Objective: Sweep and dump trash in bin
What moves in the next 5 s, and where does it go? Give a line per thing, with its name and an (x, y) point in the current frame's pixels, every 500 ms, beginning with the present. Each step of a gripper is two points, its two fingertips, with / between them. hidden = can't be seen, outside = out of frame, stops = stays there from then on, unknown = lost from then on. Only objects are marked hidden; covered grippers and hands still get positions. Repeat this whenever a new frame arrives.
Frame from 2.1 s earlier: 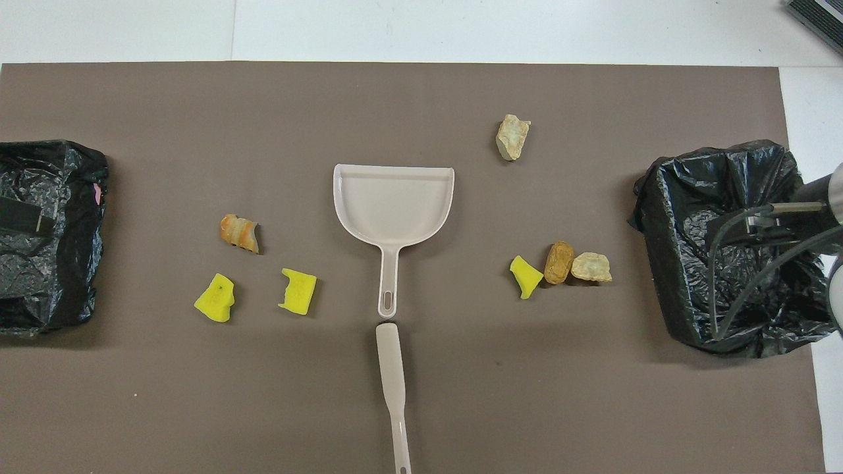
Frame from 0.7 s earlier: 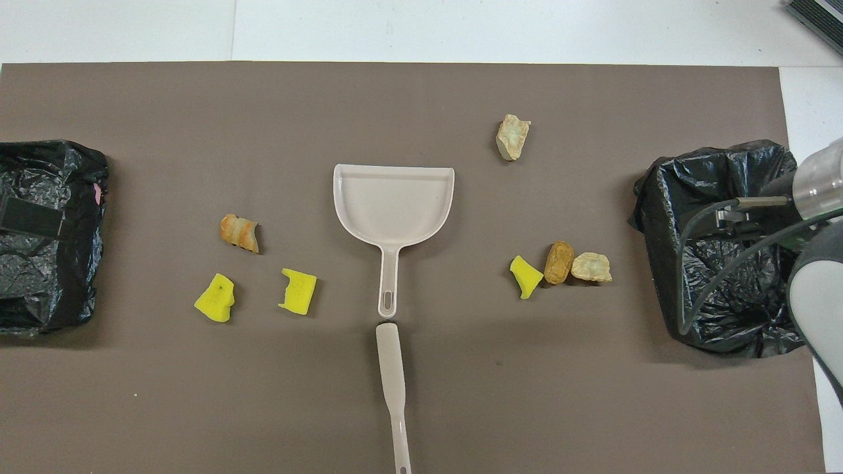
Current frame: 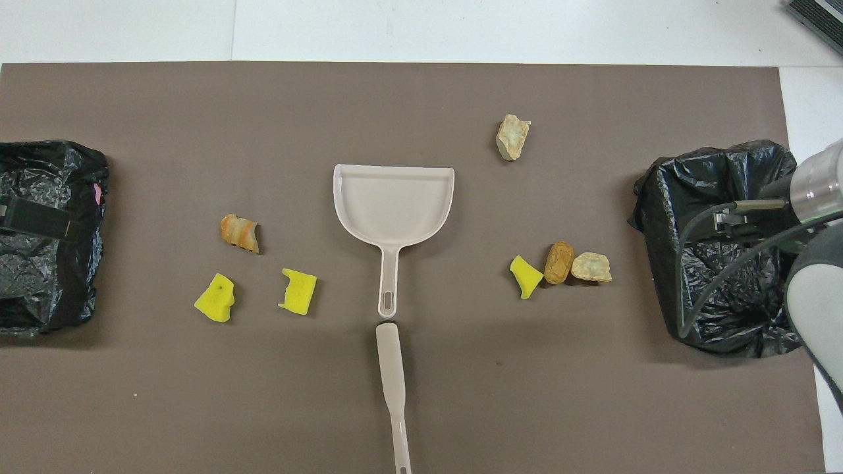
beige hand brush: (393, 390) (393, 390) (393, 390) (393, 390) (393, 390) (393, 390) (393, 390) (393, 390) (393, 390) (393, 390) (321, 337)
robot's left gripper: (70, 231)/outside (74, 237)/outside (80, 240)/outside (95, 248)/(17, 236) (145, 266)/(72, 250) (278, 321)/(215, 313) (377, 382)/(321, 382) (419, 436)/(370, 434) (414, 439)/(375, 438) (387, 424)/(374, 424) (331, 375)/(317, 376)
robot's right gripper: (753, 241)/(683, 239) (754, 241)/(683, 240) (754, 241)/(683, 240) (754, 241)/(683, 240) (752, 244)/(682, 243) (752, 258)/(682, 256) (748, 272)/(680, 269) (746, 274)/(683, 272) (734, 278)/(677, 280) (721, 279)/(672, 288) (667, 265)/(623, 273)

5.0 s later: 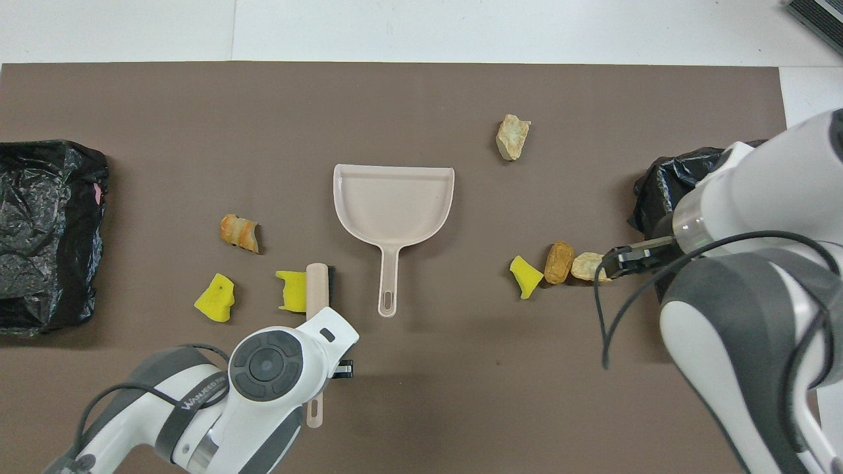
beige dustpan: (393, 217) (393, 217) (393, 217) (393, 217) (395, 218) (402, 212) (415, 208) (438, 225) (431, 249) (419, 257) (409, 259)
beige hand brush: (317, 334) (289, 313) (204, 273) (182, 264) (159, 255) (131, 242) (135, 240) (138, 233) (146, 230) (190, 238) (265, 259)
striped orange bread piece: (238, 233) (238, 233) (217, 204) (211, 201) (211, 201) (211, 201) (211, 201) (211, 201) (211, 201) (236, 207) (299, 223)
notched yellow sponge piece: (294, 291) (269, 274) (200, 244) (195, 240) (195, 240) (195, 240) (195, 240) (195, 240) (197, 240) (230, 244) (304, 260)
robot's left gripper: (328, 372)/(314, 373) (269, 337)/(256, 338) (199, 312)/(185, 312) (180, 306)/(165, 306) (148, 290)/(133, 290) (126, 281)/(111, 280) (133, 278)/(119, 278) (136, 272)/(121, 272) (138, 268)/(124, 268) (181, 271)/(168, 269) (276, 299)/(263, 296)
robot's right gripper: (662, 264)/(618, 272) (519, 255)/(477, 256) (413, 282)/(375, 278) (412, 273)/(377, 271) (413, 281)/(385, 279) (416, 278)/(400, 280) (475, 241)/(462, 252) (514, 232)/(508, 248) (499, 238)/(499, 256) (492, 238)/(493, 256) (480, 240)/(481, 257)

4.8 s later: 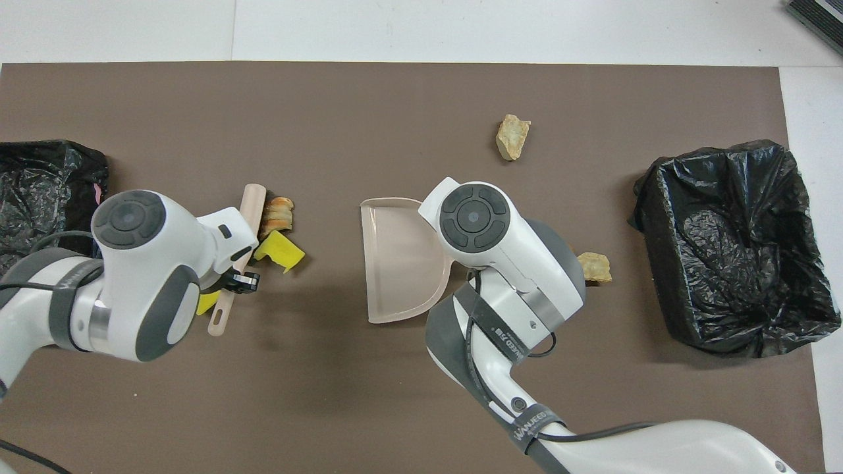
beige dustpan: (414, 258) (400, 261) (400, 261) (400, 261) (400, 261) (400, 261) (400, 261) (400, 261) (400, 261) (400, 259) (439, 221)
beige hand brush: (240, 250) (307, 274) (353, 290) (254, 295) (189, 302) (195, 323) (267, 311) (328, 295) (351, 300) (347, 304) (328, 353)
striped orange bread piece: (277, 215) (334, 237) (401, 250) (405, 250) (406, 250) (406, 250) (406, 250) (407, 250) (409, 249) (410, 248) (449, 213)
yellow sponge chunk: (199, 295) hidden (199, 295) hidden (199, 295) (221, 294) (289, 279) (353, 253) (371, 250) (371, 252) (407, 214)
notched yellow sponge piece: (279, 250) (345, 276) (399, 288) (398, 288) (398, 288) (398, 288) (398, 288) (398, 288) (399, 287) (399, 286) (435, 250)
robot's left gripper: (238, 286)/(225, 283) (319, 316)/(306, 314) (357, 326)/(342, 325) (267, 332)/(251, 334) (147, 350)/(130, 355) (194, 360)/(179, 367) (285, 339)/(272, 345) (370, 323)/(358, 327) (375, 332)/(362, 335) (335, 349)/(320, 352) (344, 415)/(328, 416)
robot's right gripper: (486, 238)/(487, 255) (473, 244)/(473, 261) (473, 245)/(474, 261) (473, 245)/(474, 261) (474, 245)/(475, 262) (474, 245)/(475, 262) (474, 244)/(475, 261) (474, 244)/(475, 261) (474, 245)/(475, 261) (477, 240)/(477, 257) (525, 207)/(523, 225)

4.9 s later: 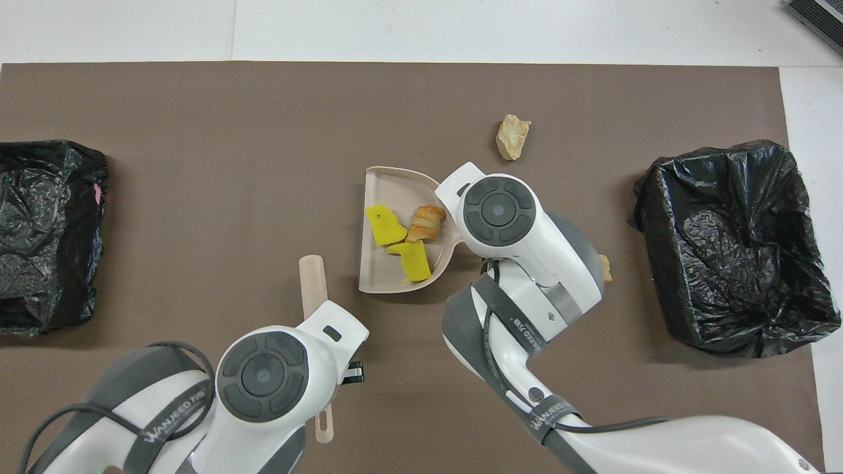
beige dustpan: (415, 232) (513, 186) (641, 186) (747, 207) (803, 245) (815, 258) (812, 251) (799, 228) (651, 177) (571, 182) (489, 190)
beige hand brush: (316, 338) (365, 401) (372, 407) stops
striped orange bread piece: (425, 224) (524, 179) (643, 181) (749, 199) (782, 236) (756, 255) hidden hidden hidden hidden (756, 263)
yellow sponge chunk: (385, 225) (479, 179) (600, 179) (703, 199) (740, 236) (729, 247) (734, 246) (738, 245) hidden hidden (738, 245)
notched yellow sponge piece: (412, 259) (508, 219) (630, 220) (740, 240) (786, 280) (765, 298) (746, 294) (734, 298) hidden hidden (734, 299)
robot's left gripper: (336, 399)/(321, 400) (376, 452)/(361, 453) (385, 463)/(371, 465) (387, 457)/(364, 459) (384, 404)/(329, 409) (310, 326)/(245, 325) (166, 287)/(87, 274) (59, 277)/outside (62, 270)/outside (65, 263)/outside (60, 258)/outside
robot's right gripper: (510, 214)/(508, 231) (605, 182)/(602, 201) (733, 173)/(731, 192) outside outside outside outside outside (723, 241)/(705, 253) (591, 255)/(572, 259) (454, 264)/(436, 262)

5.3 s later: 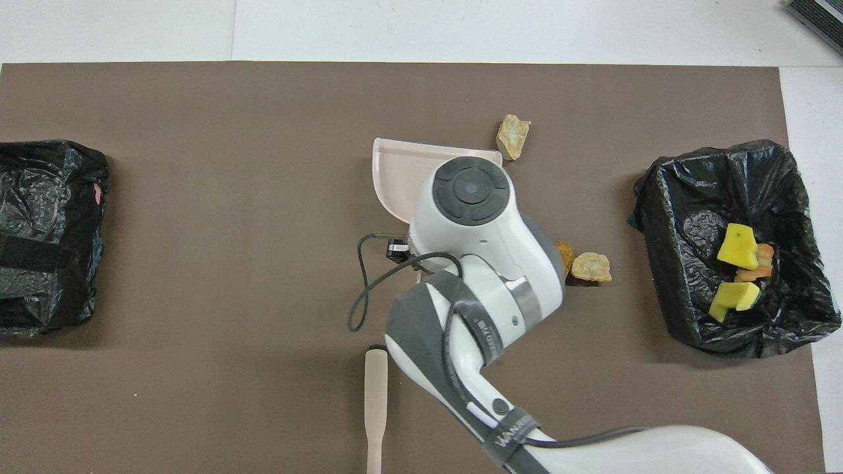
beige dustpan: (433, 195) (384, 207) (383, 207) (383, 207) (383, 207) (383, 207) (383, 207) (383, 207) (383, 207) (381, 205) (359, 191)
robot's left gripper: (60, 258)/outside (60, 258)/outside (59, 258)/outside (59, 258)/outside (59, 258)/outside (99, 259)/(16, 244) (305, 244)/(241, 230) (398, 249)/(348, 240) (397, 254)/(350, 246) (374, 258)/(358, 254) (326, 239)/(313, 229)
robot's right gripper: (394, 269)/(377, 266) (392, 265)/(356, 257) (480, 208)/(424, 206) (601, 164)/(541, 175) (743, 158)/(673, 165) (788, 201)/(714, 203) (785, 216)/(712, 217) (783, 230)/(710, 231) stops

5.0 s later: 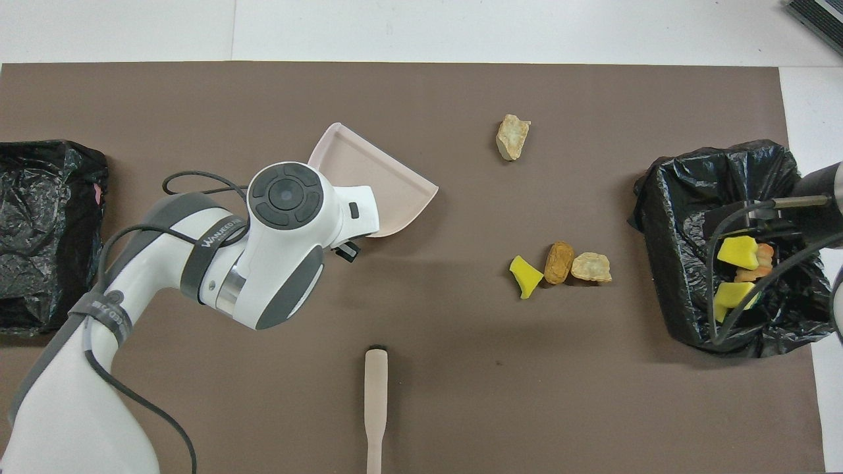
beige dustpan: (362, 191) (329, 192) (312, 202) (302, 207) (302, 207) (303, 208) (303, 208) (303, 209) (305, 211) (313, 219) (321, 226)
beige hand brush: (377, 408) (377, 408) (377, 408) (377, 408) (377, 408) (377, 408) (379, 410) (417, 386) (518, 325) (602, 293) (623, 290)
robot's left gripper: (332, 241)/(318, 232) (282, 226)/(273, 212) (249, 222)/(244, 207) (243, 226)/(239, 210) (244, 227)/(239, 212) (244, 228)/(240, 213) (244, 228)/(239, 213) (244, 229)/(239, 213) (244, 230)/(239, 215) (255, 238)/(251, 223) (277, 256)/(274, 240)
robot's right gripper: (781, 230)/(708, 232) (717, 250)/(648, 251) (569, 325)/(506, 311) (487, 413)/(434, 385) (431, 470)/(379, 455) outside/(367, 468) outside (405, 458)/(390, 457) (521, 393)/(505, 390) (619, 343)/(603, 340) (622, 348)/(607, 347)

